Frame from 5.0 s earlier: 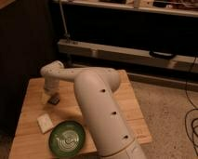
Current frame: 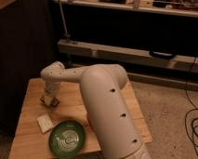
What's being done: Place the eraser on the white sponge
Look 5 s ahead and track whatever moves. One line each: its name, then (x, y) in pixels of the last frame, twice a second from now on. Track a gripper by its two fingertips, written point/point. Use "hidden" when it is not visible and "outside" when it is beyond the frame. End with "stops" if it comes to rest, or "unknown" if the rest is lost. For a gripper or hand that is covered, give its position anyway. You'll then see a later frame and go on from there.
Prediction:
robot's right gripper: (49, 100)/(50, 99) (49, 100)/(50, 100) (49, 101)/(50, 100) (49, 101)/(50, 100) (48, 103)/(51, 99) (47, 103)/(51, 99) (47, 104)/(51, 99) (46, 105)/(52, 98) (45, 106)/(52, 98) (47, 105)/(51, 100) (47, 104)/(51, 100)

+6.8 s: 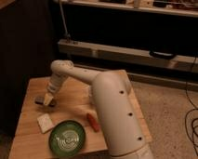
dark whiteboard eraser: (45, 102) (44, 104) (43, 107) (41, 110) (39, 114) (39, 113) (40, 113) (39, 114) stops
robot's right gripper: (44, 104)/(46, 100) (42, 107)/(44, 103) (42, 109)/(44, 105) (40, 112)/(41, 108) (37, 116)/(38, 111) (39, 113)/(39, 112) (38, 115)/(38, 113) (37, 118)/(38, 113) (38, 118)/(39, 113) (38, 119)/(39, 112) (38, 120)/(39, 113)

